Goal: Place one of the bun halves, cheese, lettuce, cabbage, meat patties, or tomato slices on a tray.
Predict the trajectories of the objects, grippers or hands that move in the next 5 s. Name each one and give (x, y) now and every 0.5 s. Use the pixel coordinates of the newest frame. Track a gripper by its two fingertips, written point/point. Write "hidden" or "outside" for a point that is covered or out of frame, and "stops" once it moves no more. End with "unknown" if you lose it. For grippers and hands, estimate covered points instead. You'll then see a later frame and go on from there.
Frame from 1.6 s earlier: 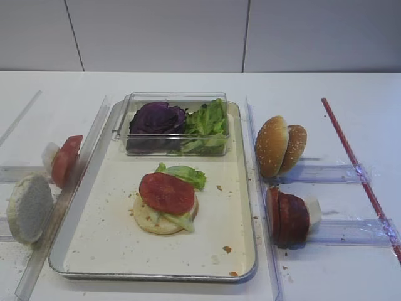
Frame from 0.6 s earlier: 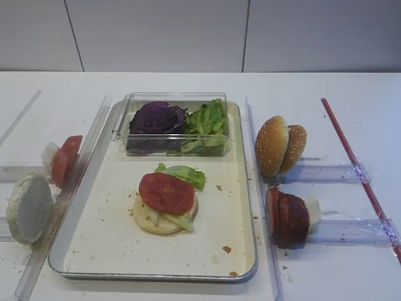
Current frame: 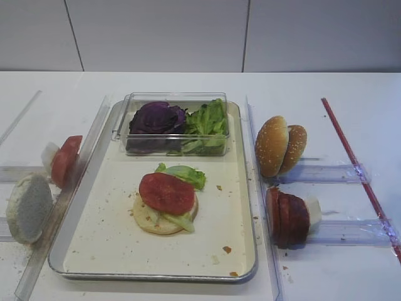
robot's right gripper: outside (361, 134)/outside (278, 185)/(324, 190) (249, 194)/(290, 200) (236, 195)/(276, 201) (234, 199)/(273, 205) (232, 202)/(270, 208) (243, 210)/(276, 212) (267, 214)/(277, 214) (271, 218)/(279, 219) (274, 210)/(282, 210)

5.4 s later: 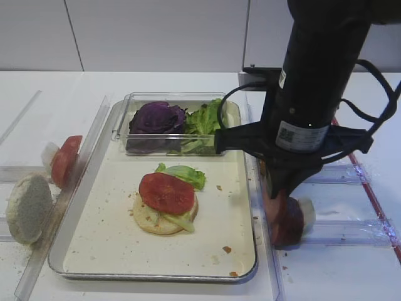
round pink meat slice: (273, 198) (259, 168) (221, 168) (162, 163) (148, 174) (152, 180) (154, 187) (161, 189) stops
robot's right gripper: (272, 194)/(280, 194) (256, 164)/(264, 164) (218, 166)/(226, 167) (160, 158)/(168, 160) (145, 169)/(151, 171) (153, 177)/(160, 178) (157, 185)/(163, 186) (167, 189)/(175, 190) (162, 189)/(183, 192) (164, 189)/(193, 192) (184, 171)/(216, 171)

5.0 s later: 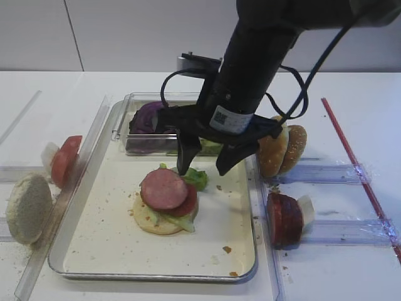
robot's right gripper: (183, 172)/(214, 173) (195, 141)/(227, 141) (195, 137)/(228, 137) (205, 131)/(237, 131) (275, 84)/(308, 86) (363, 96)/(398, 97) (393, 133)/outside outside outside stops

